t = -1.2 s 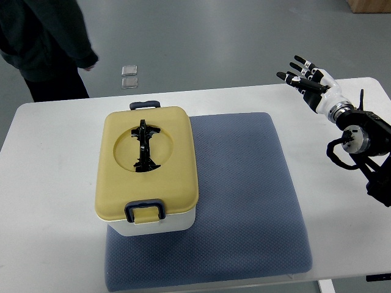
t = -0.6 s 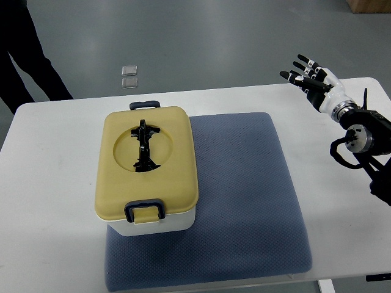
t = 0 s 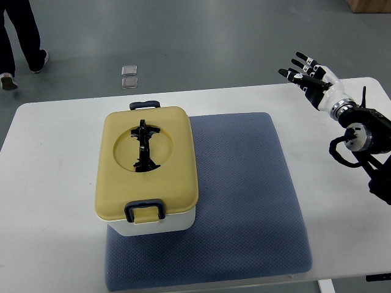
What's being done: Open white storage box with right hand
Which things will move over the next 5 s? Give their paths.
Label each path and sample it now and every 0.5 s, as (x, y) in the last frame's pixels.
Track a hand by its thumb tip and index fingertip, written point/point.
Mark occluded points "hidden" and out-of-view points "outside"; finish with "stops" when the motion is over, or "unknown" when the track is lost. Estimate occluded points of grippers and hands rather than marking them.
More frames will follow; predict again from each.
right robot hand: (279, 71)/(297, 54) (283, 66)/(300, 49) (277, 57)/(294, 33) (245, 63)/(250, 20) (210, 95)/(191, 56) (176, 128)/(133, 92) (159, 149)/(102, 121) (154, 139)/(117, 132) (152, 136)/(125, 136) (151, 136)/(132, 138) (151, 129)/(136, 133)

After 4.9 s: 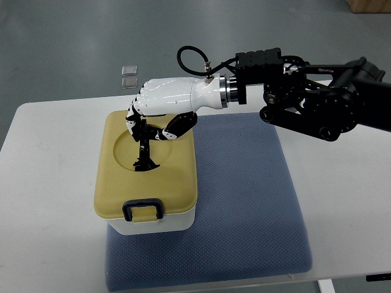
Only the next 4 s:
yellow lid with black handle: (146, 161) (146, 131) (218, 85) (282, 97) (267, 134) (250, 152) (237, 166) stops
right robot hand: (150, 136)/(136, 140) (155, 106)/(137, 107) (232, 60)/(216, 58) (296, 75)/(282, 73) (281, 114)/(265, 111) (265, 135)/(237, 123) (256, 145)/(219, 122) (271, 104)/(248, 62) (272, 43)/(285, 1)

